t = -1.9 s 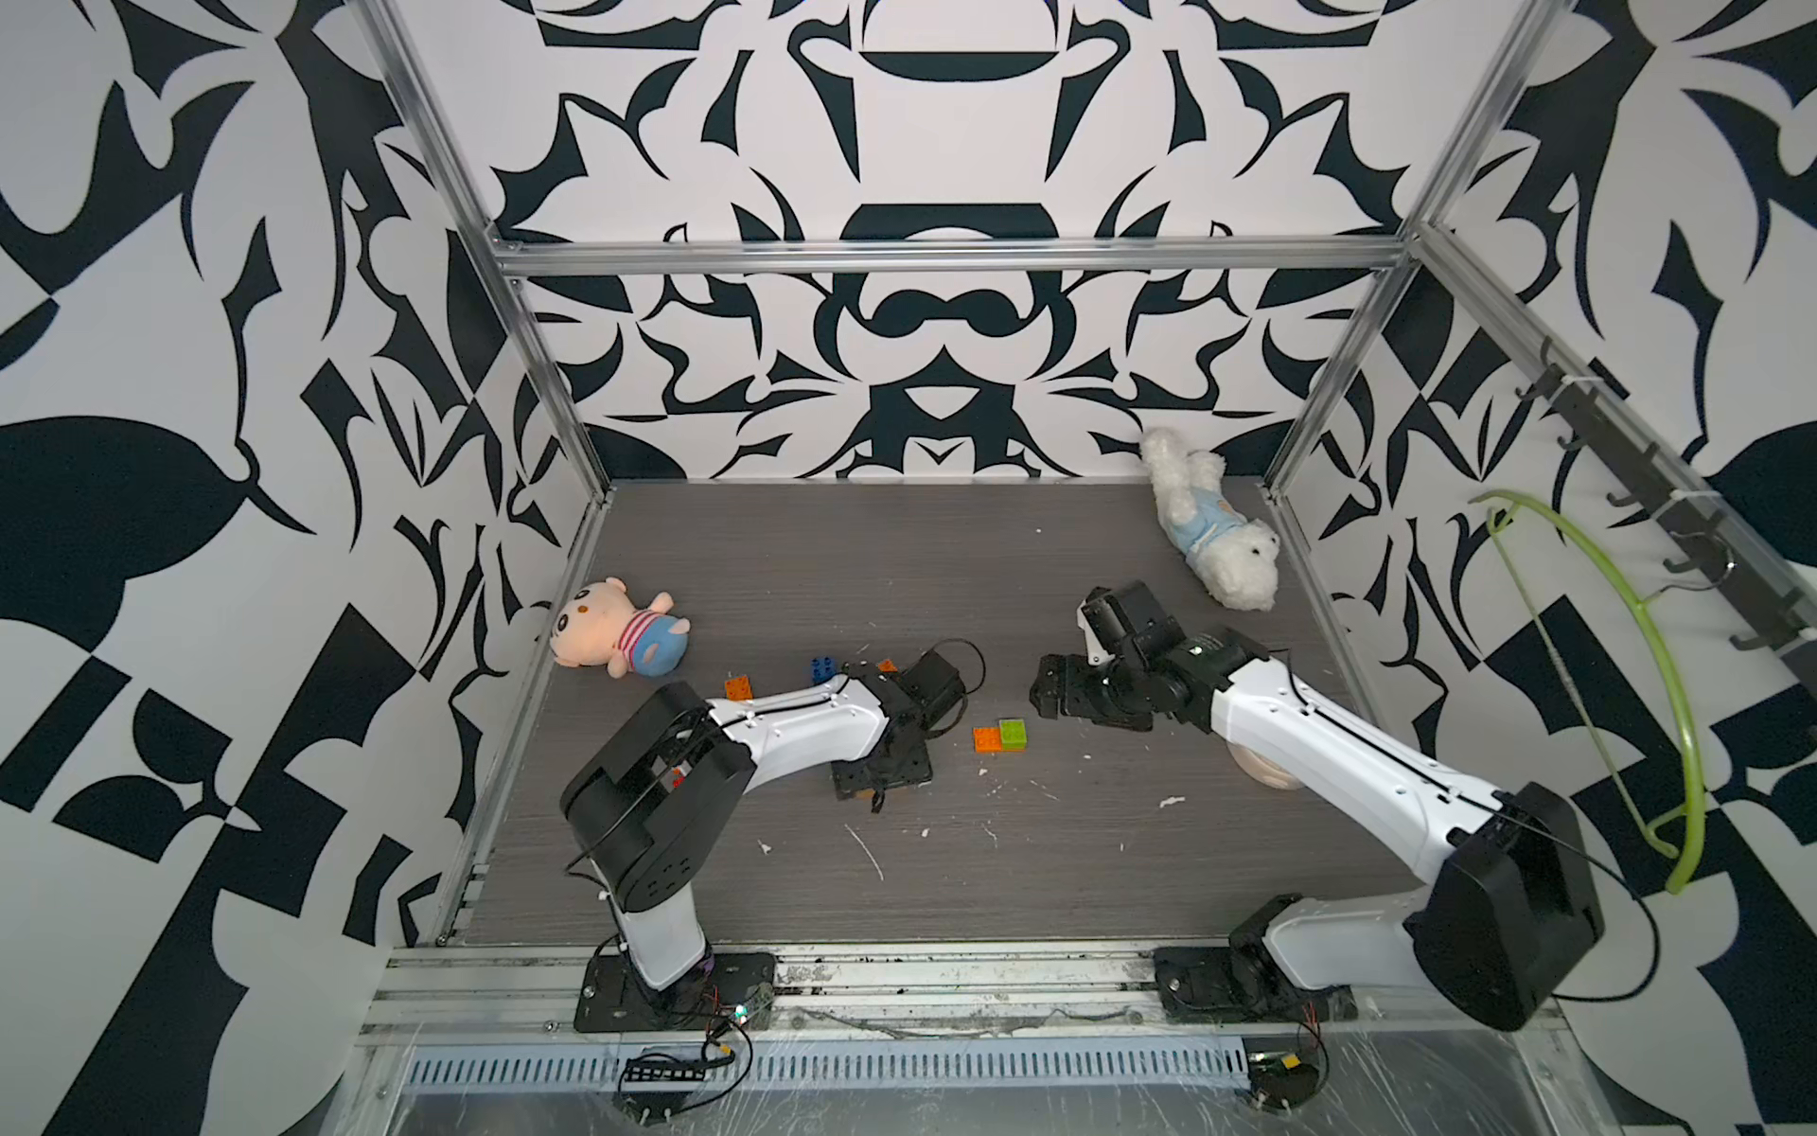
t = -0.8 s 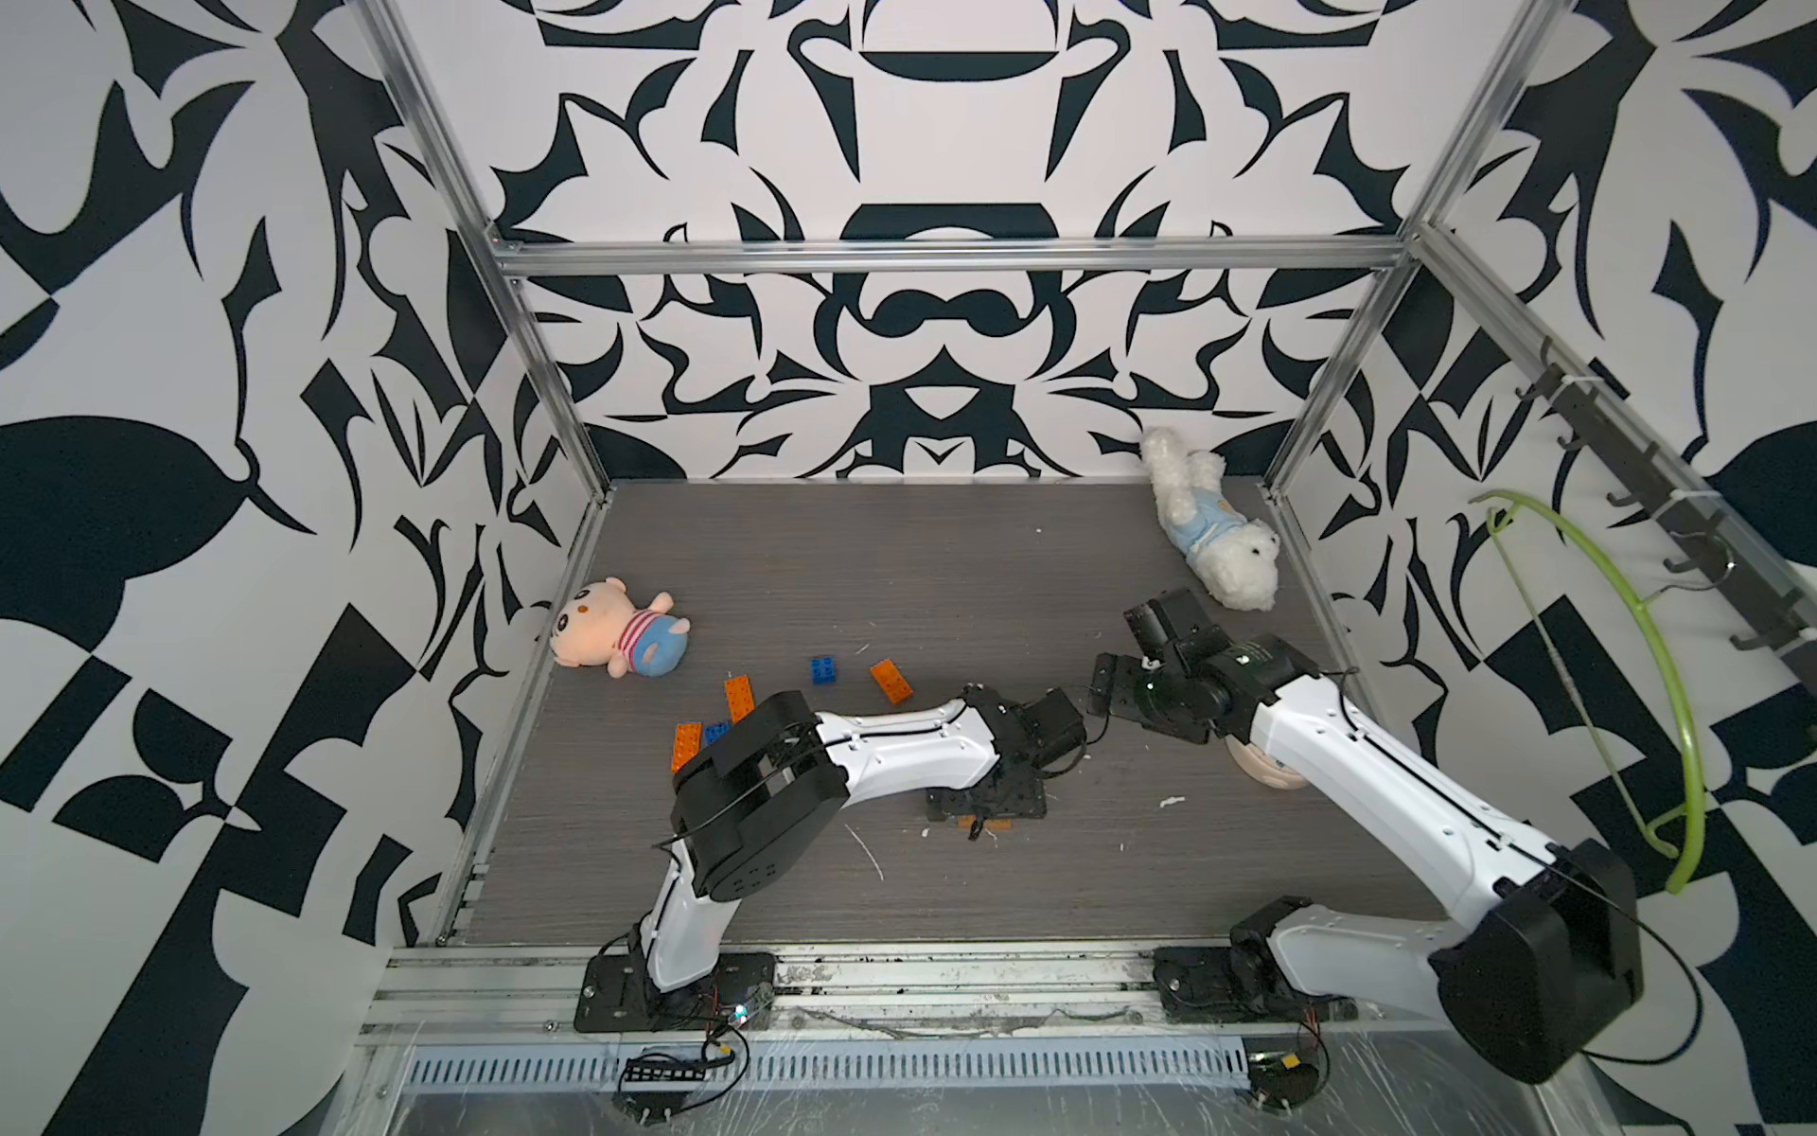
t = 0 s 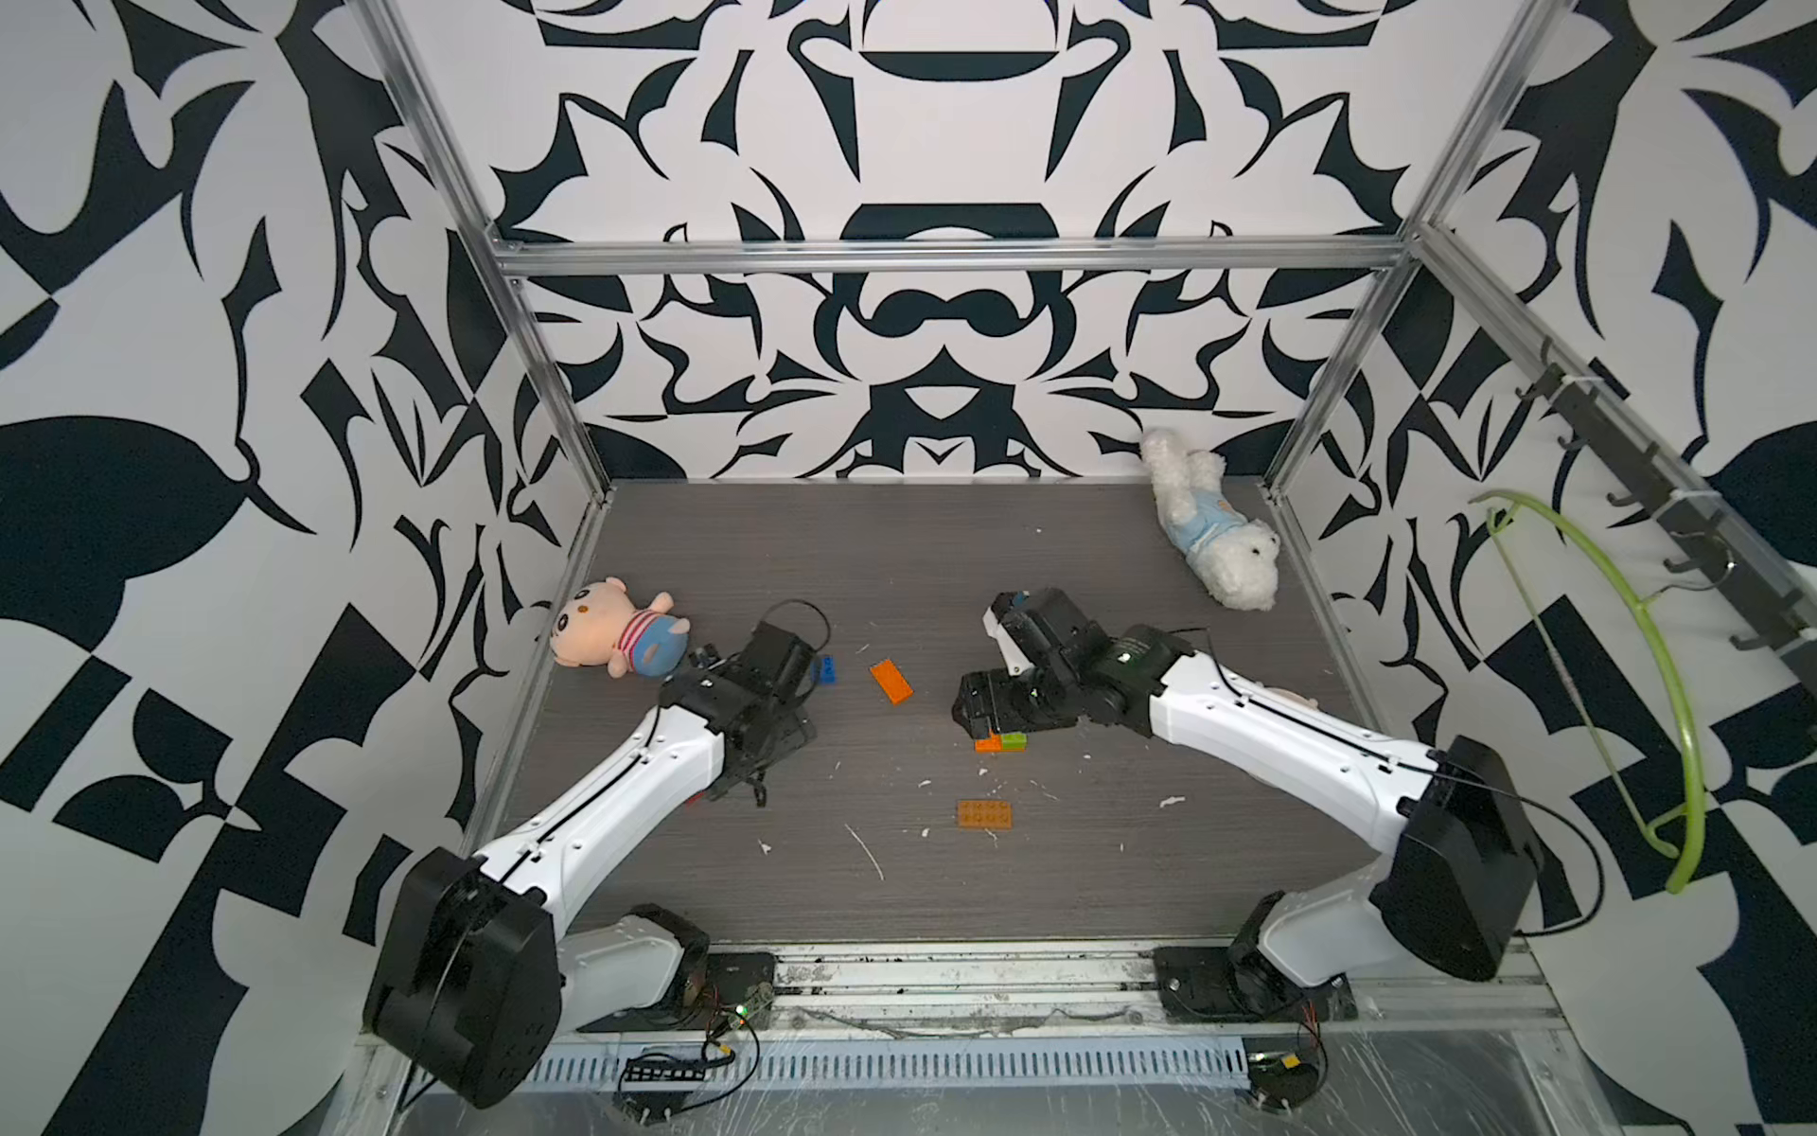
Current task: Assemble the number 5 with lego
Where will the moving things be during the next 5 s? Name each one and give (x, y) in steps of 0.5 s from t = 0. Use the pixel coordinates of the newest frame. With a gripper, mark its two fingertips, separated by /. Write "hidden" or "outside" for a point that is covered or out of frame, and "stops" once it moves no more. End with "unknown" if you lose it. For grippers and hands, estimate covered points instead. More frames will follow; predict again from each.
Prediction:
red square lego brick: hidden (693, 795) (693, 795) hidden hidden hidden hidden (920, 795) stops
left gripper: (735, 772)/(789, 744) (680, 793)/(728, 766) (677, 798)/(713, 779) (718, 795)/(746, 783) (783, 790)/(811, 781) (848, 786)/(877, 779) (877, 786)/(912, 778) (866, 790)/(911, 776) (773, 793)/(812, 761) stops
right gripper: (965, 727)/(968, 693) (961, 731)/(961, 694) (932, 742)/(928, 705) (930, 741)/(926, 703) (961, 726)/(960, 686) (992, 710)/(994, 669) (1010, 714)/(1012, 671) (1003, 736)/(1010, 698) (910, 793)/(950, 785) stops

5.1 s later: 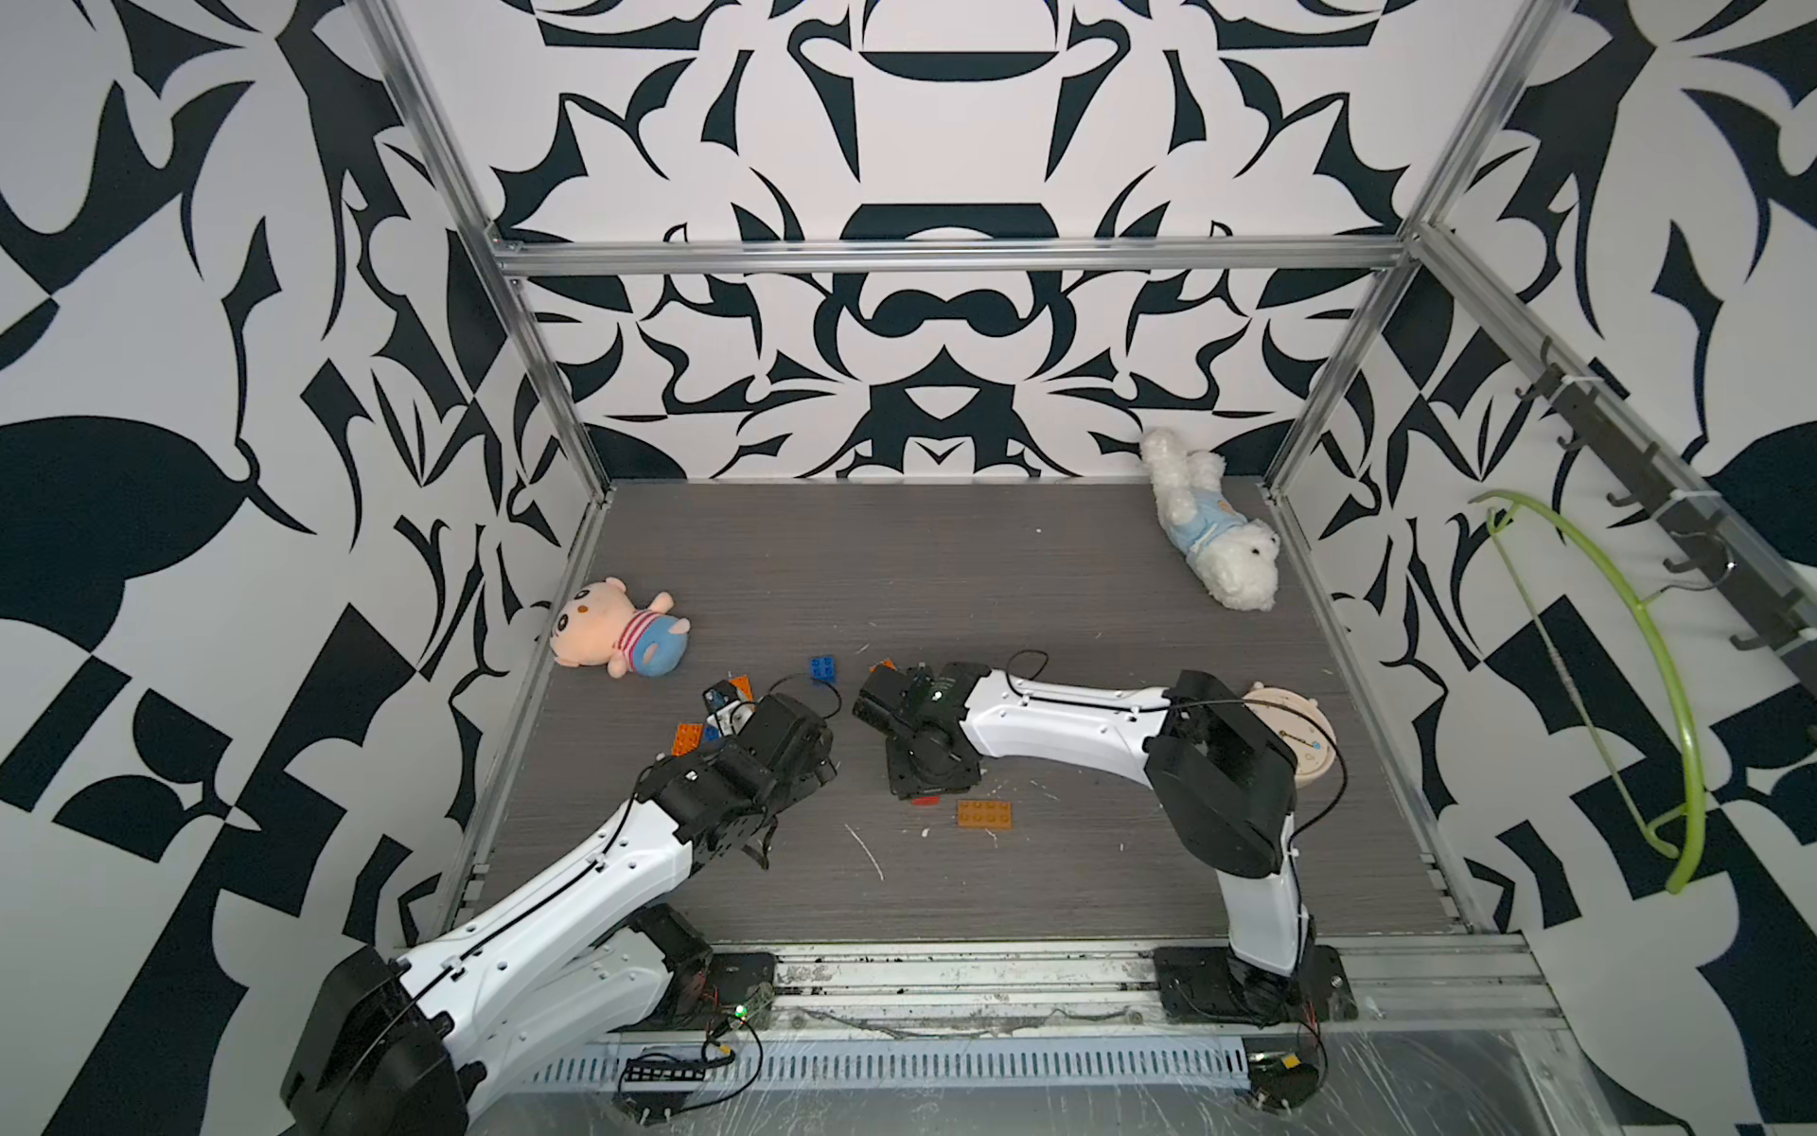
left gripper: (781, 795)/(821, 764) (784, 795)/(823, 764) (789, 795)/(828, 764) (811, 792)/(854, 766) (830, 790)/(875, 767) stops
right gripper: (906, 795)/(937, 792) (906, 795)/(937, 792) (921, 792)/(952, 789) (950, 800)/(981, 799) (961, 807)/(992, 807) stops

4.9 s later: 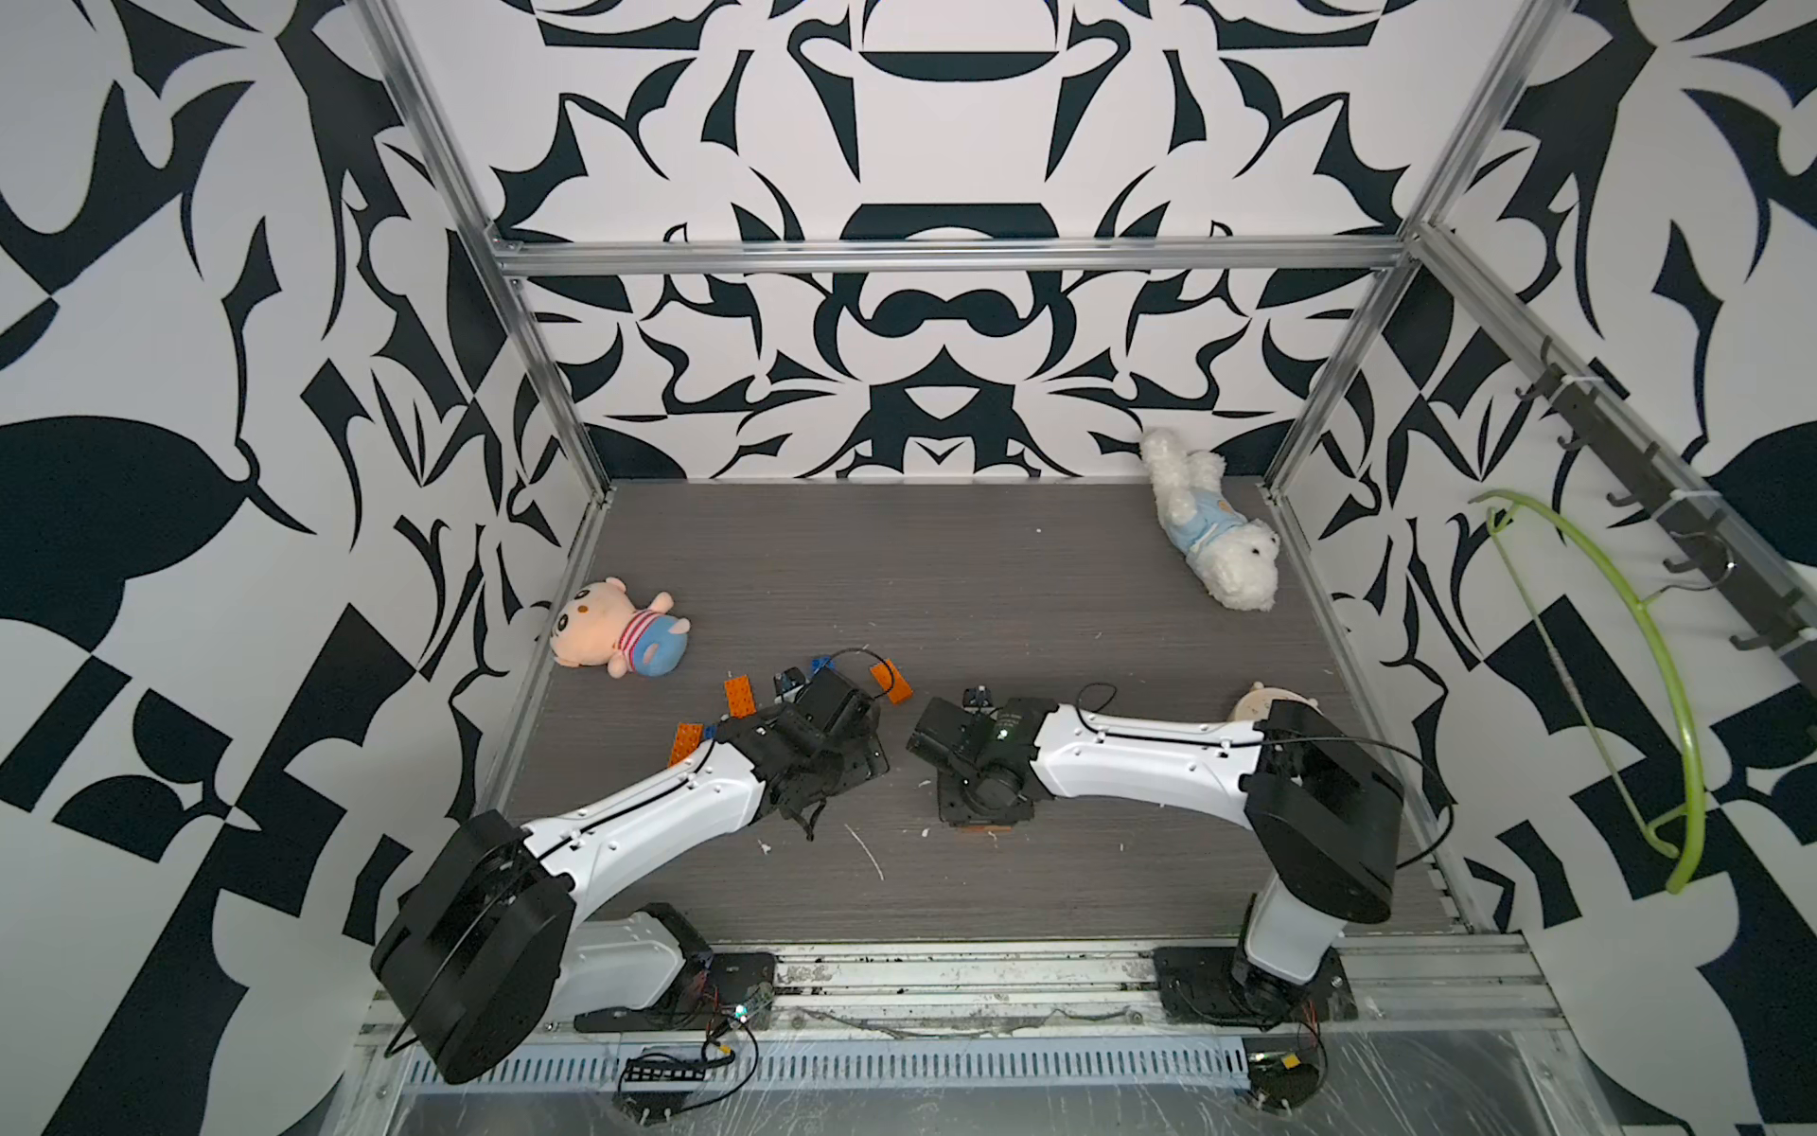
lime green long lego brick: hidden hidden hidden hidden (778, 733) (778, 733) (778, 733) (805, 738) (872, 750) (917, 787) (917, 790)
left gripper: (829, 790)/(875, 764) (825, 778)/(871, 753) (822, 766)/(867, 743) (817, 761)/(863, 738) (776, 751)/(827, 728) (752, 741)/(806, 722) (752, 736)/(806, 724) (779, 740)/(829, 730) (846, 753)/(894, 744) (891, 790)/(940, 781) (880, 784)/(937, 770)
right gripper: (957, 815)/(988, 815) (966, 808)/(997, 807) (976, 801)/(1007, 799) (977, 801)/(1013, 798) (974, 789)/(1015, 784) (971, 780)/(1011, 774) (966, 778)/(1006, 773) (980, 771)/(1009, 755) (1016, 753)/(1019, 713) (1042, 758)/(1048, 716) (1008, 792)/(1016, 755)

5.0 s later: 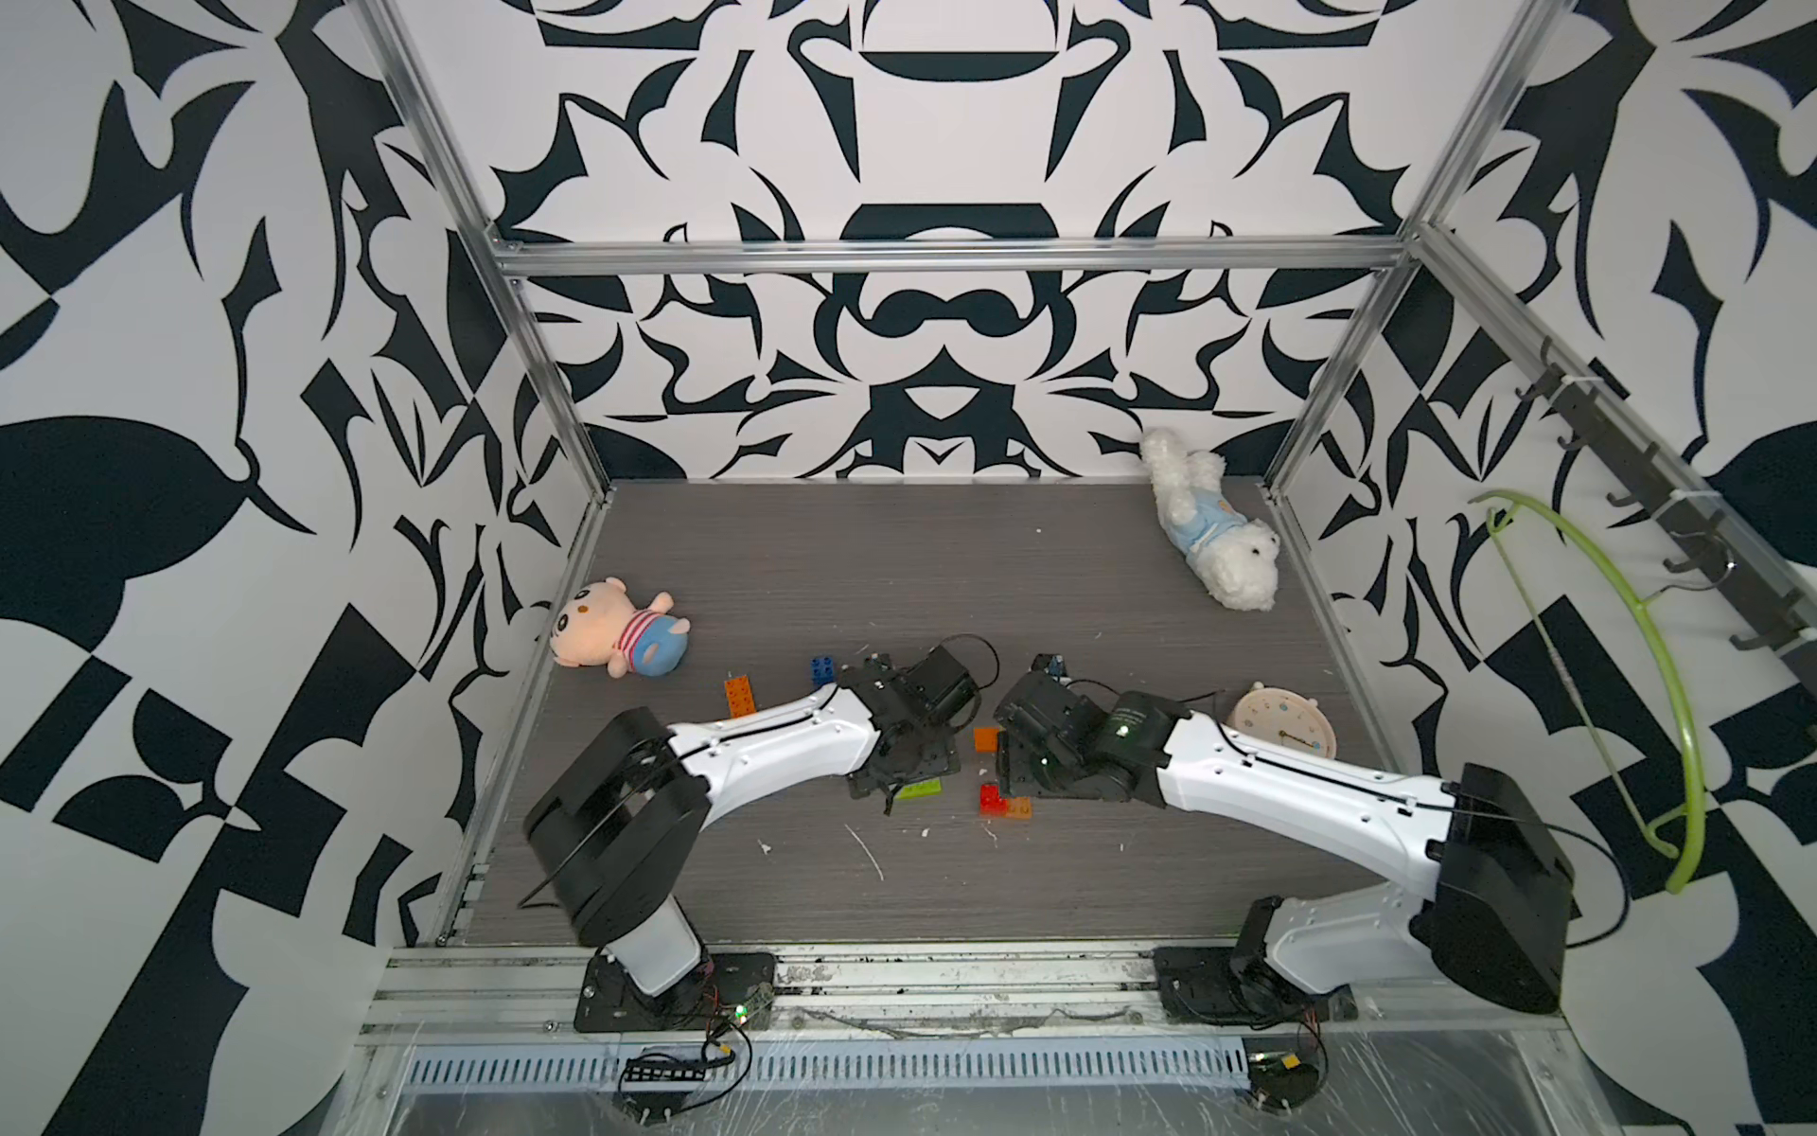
left gripper: (880, 784)/(937, 770) (778, 786)/(823, 758) (754, 790)/(796, 758) (758, 790)/(801, 758) (765, 790)/(807, 758) (770, 789)/(813, 758) (777, 786)/(819, 755) (785, 784)/(827, 753) (838, 783)/(883, 756) (903, 781)/(951, 761) (895, 778)/(944, 757)
right gripper: (1008, 792)/(1016, 755) (909, 797)/(955, 781) (882, 795)/(943, 784) (889, 795)/(943, 784) (891, 795)/(940, 784) (891, 795)/(940, 784) (894, 794)/(942, 783) (906, 785)/(954, 777) (948, 790)/(996, 787) (996, 798)/(1045, 801) (986, 805)/(1034, 807)

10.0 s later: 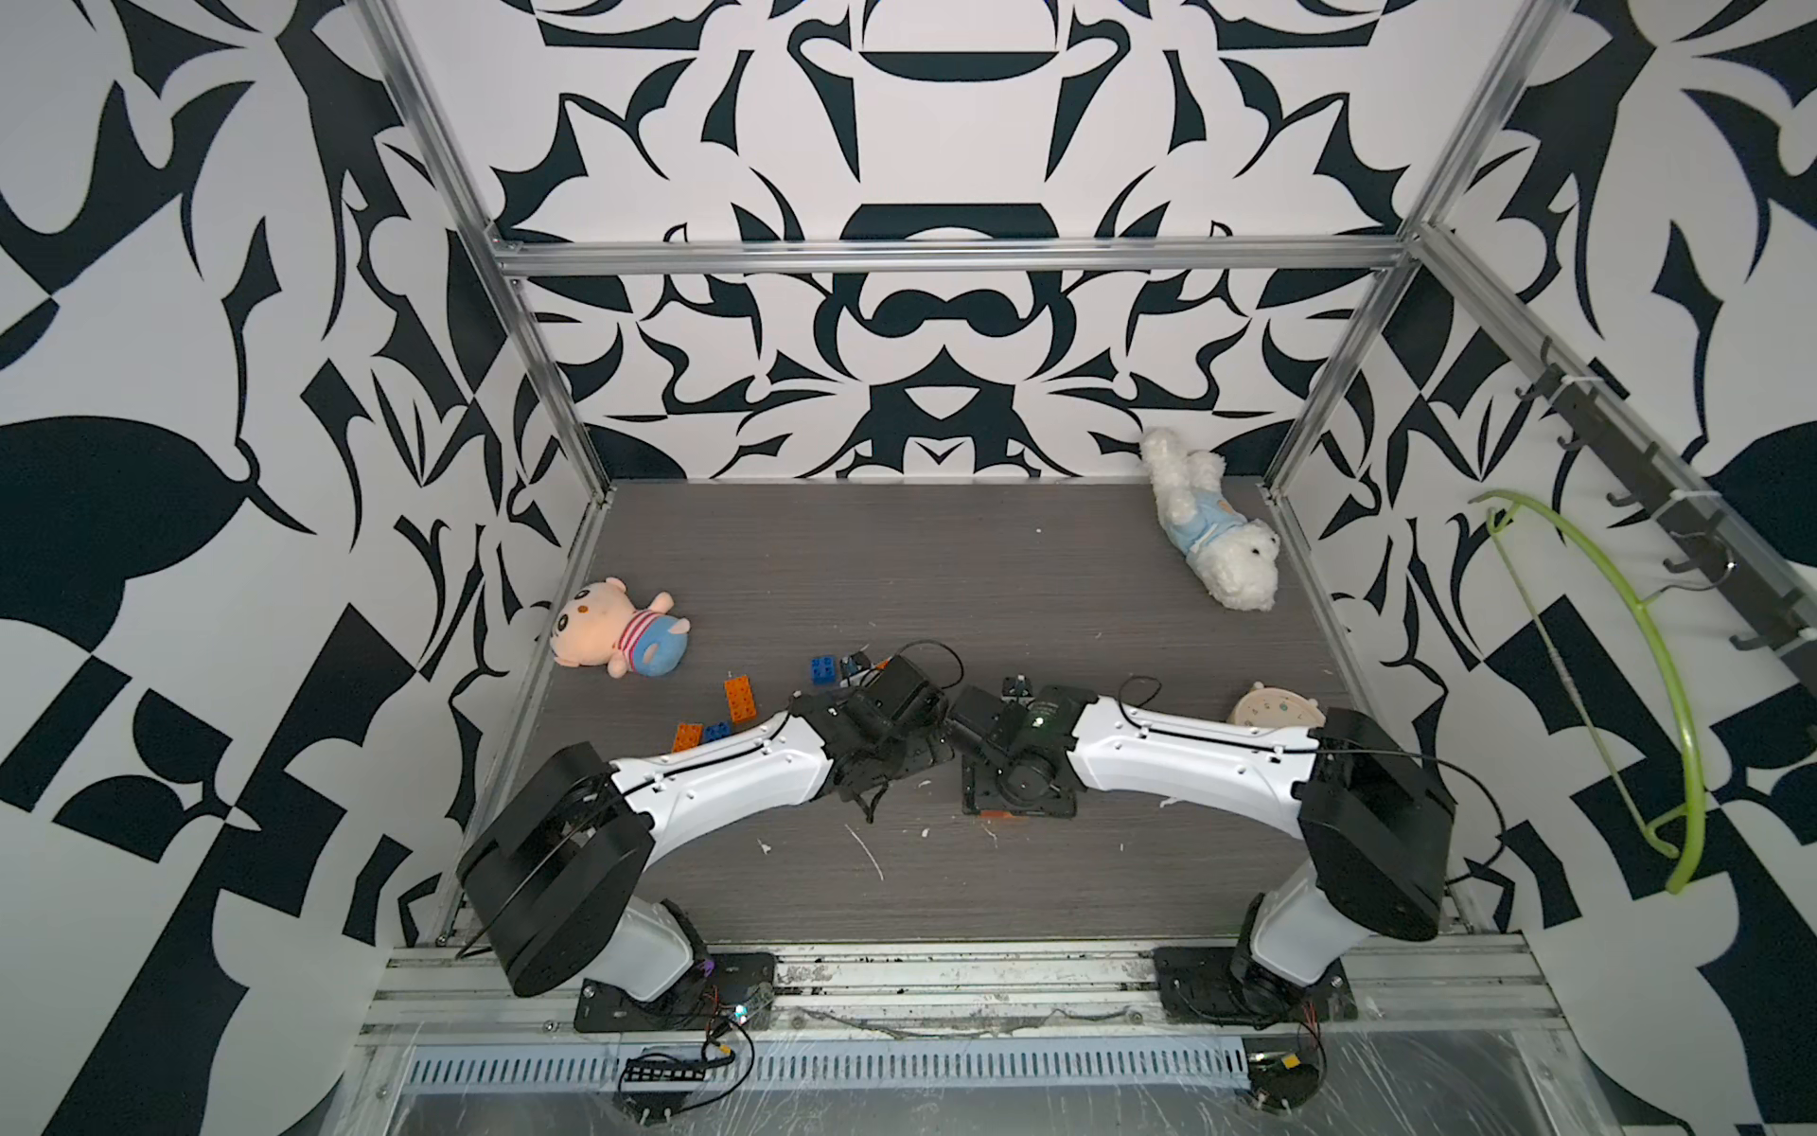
left gripper: (897, 772)/(945, 750) (897, 772)/(945, 750) (897, 772)/(945, 750) (897, 772)/(945, 750) (899, 770)/(948, 747) (907, 754)/(955, 730) (901, 736)/(946, 707) (902, 736)/(947, 708) (894, 737)/(936, 709) stops
right gripper: (974, 807)/(1039, 809) (972, 812)/(1039, 815) (975, 812)/(1035, 815) (980, 812)/(1031, 815) (990, 798)/(1041, 799) (1014, 740)/(1065, 742) (993, 732)/(1044, 732) stops

